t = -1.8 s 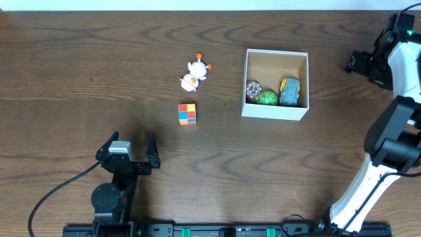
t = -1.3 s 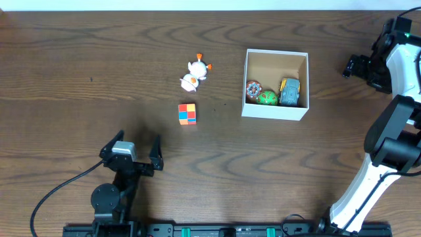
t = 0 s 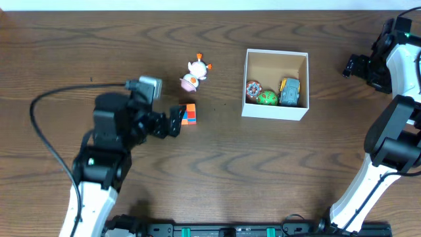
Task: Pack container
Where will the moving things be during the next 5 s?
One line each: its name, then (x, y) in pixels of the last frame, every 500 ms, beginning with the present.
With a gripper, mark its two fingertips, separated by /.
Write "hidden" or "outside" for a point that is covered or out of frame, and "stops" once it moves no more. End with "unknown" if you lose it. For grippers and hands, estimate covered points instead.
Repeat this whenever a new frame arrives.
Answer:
robot's left gripper: (152, 95)/(184, 104) (166, 95)/(198, 104) (165, 95)/(198, 97) (165, 106)/(196, 105) (162, 102)/(193, 100) (167, 99)/(197, 100) (167, 111)/(196, 109) (173, 112)/(202, 110) stops

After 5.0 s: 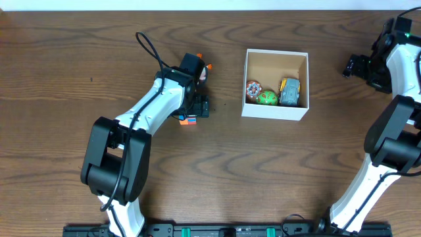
multicolored puzzle cube: (187, 114) (186, 114) (186, 111) hidden hidden hidden (278, 99) (278, 99) hidden hidden hidden
robot's left gripper: (172, 112)/(200, 113) (177, 112)/(194, 113) (178, 113)/(193, 113) (205, 65)/(222, 67) (255, 61)/(275, 67) (241, 65)/(262, 70) (243, 69)/(266, 75) (279, 94)/(287, 97) (295, 88)/(296, 88) (289, 90)/(290, 90) (285, 95)/(285, 95)

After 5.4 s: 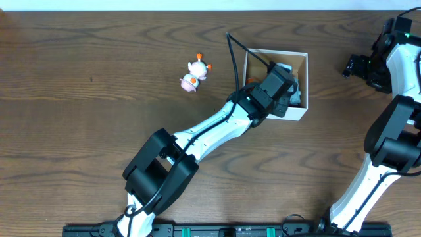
multicolored puzzle cube: hidden hidden hidden hidden (243, 94) (244, 95) (247, 96) (250, 97) (262, 100) stops
white cardboard box: (274, 84) (253, 80) (251, 79) (251, 79) (251, 79) (252, 79) (254, 80) (257, 81) (265, 83) (267, 84) (268, 84)
green ball with red marks: hidden hidden hidden hidden (228, 83) (229, 84) (232, 85) (236, 87) (245, 93) (247, 94) (248, 95)
orange patterned ball: (253, 84) (238, 68) (236, 67) (236, 67) (236, 67) (236, 68) (237, 69) (238, 70) (243, 76) stops
gray and yellow toy truck: (290, 91) (266, 90) (264, 90) (264, 90) (264, 90) (265, 90) (268, 90) (270, 90) (280, 89) stops
robot's left gripper: (277, 94)/(277, 94) (250, 79)/(251, 79) (251, 76)/(251, 76) (224, 68)/(227, 68) (177, 64)/(178, 64) (196, 74)/(197, 74) (208, 81)/(208, 81) (219, 87)/(220, 87) (232, 96)/(232, 96) (234, 99)/(234, 99) (235, 102)/(236, 102)

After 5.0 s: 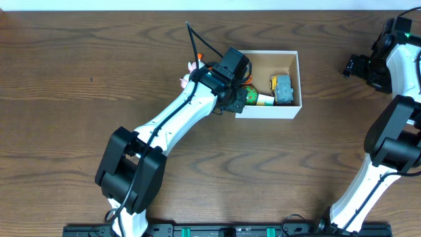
robot's left gripper: (235, 102)/(236, 102) (235, 102)/(236, 102) (231, 100)/(232, 100) (186, 78)/(216, 83) (168, 50)/(201, 55) (156, 51)/(188, 57) (163, 47)/(194, 52) (171, 54)/(200, 60) (175, 67)/(202, 74) (175, 75)/(201, 82) (176, 79)/(199, 85)

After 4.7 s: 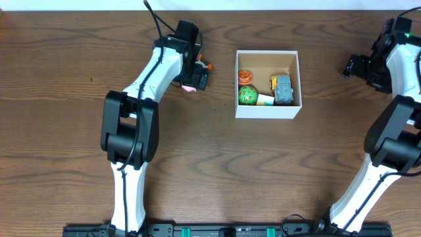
pink and white toy duck: (195, 74) (195, 74) (196, 72) (213, 69) (249, 69) (266, 72) (258, 76) stops
robot's left gripper: (175, 77)/(201, 84) (181, 80)/(196, 84) (188, 81)/(189, 82) (218, 51)/(219, 52) (258, 59)/(260, 61) (258, 59)/(272, 68) (251, 56)/(275, 72) (198, 51)/(232, 68) (160, 92)/(197, 100) (162, 114)/(195, 119) (163, 115)/(196, 120)

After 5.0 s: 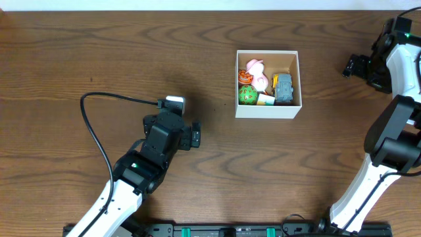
robot's left gripper: (163, 115)/(196, 120) (139, 109)/(172, 108) (116, 113)/(150, 114) (106, 121)/(142, 122) (106, 124)/(142, 124) (113, 133)/(148, 133) stops
robot's right gripper: (347, 76)/(376, 88) (347, 76)/(376, 88) (347, 76)/(376, 88) (347, 76)/(376, 88) (347, 76)/(376, 88) (347, 76)/(376, 88) (347, 76)/(376, 88) (347, 76)/(376, 88) (347, 76)/(376, 88) (354, 61)/(386, 74) (316, 68)/(353, 73)

